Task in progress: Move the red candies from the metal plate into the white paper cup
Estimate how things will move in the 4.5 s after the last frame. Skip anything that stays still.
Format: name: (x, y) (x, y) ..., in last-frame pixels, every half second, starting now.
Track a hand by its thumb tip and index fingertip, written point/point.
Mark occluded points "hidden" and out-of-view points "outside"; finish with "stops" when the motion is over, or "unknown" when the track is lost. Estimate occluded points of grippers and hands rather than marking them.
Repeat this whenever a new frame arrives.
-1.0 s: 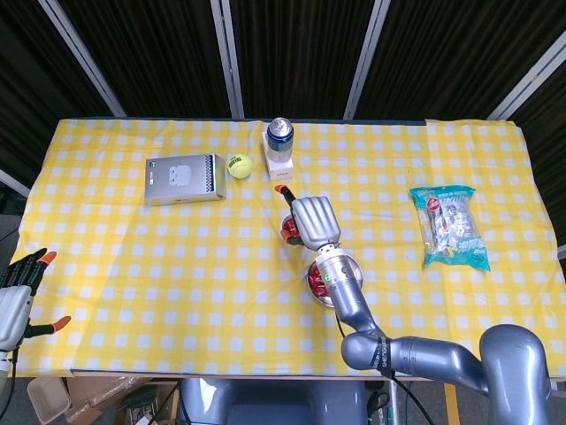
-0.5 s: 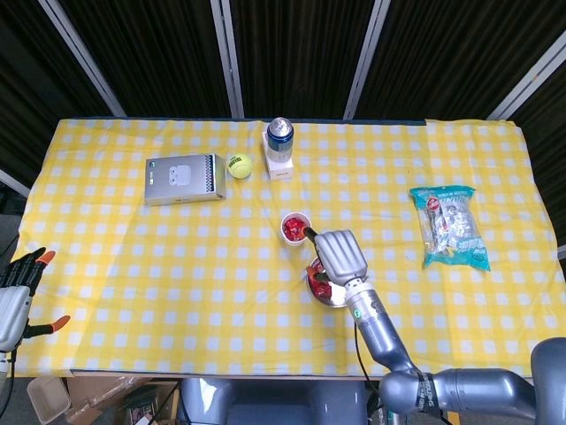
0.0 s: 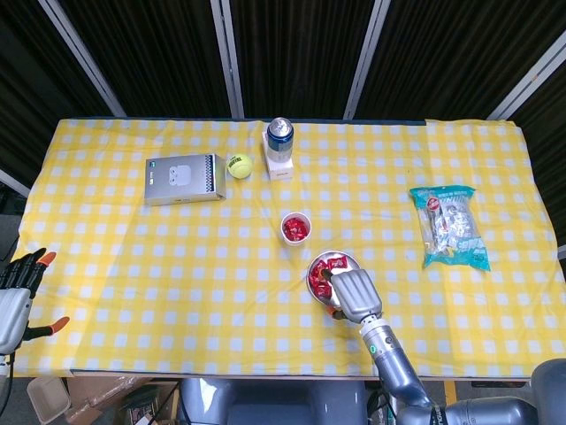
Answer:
red wrapped candies: (321, 281) (321, 281) (321, 281) (321, 282) (321, 280) (320, 267) (303, 236) (300, 230) (295, 227) (293, 226)
right robot hand: (328, 308)/(324, 274) (326, 303)/(323, 270) (323, 300)/(317, 273) (320, 295)/(316, 275) (320, 286)/(318, 275) (318, 273)/(317, 261) (302, 241)/(300, 229) (298, 236)/(296, 224) (291, 236)/(286, 210) (290, 237)/(284, 205)

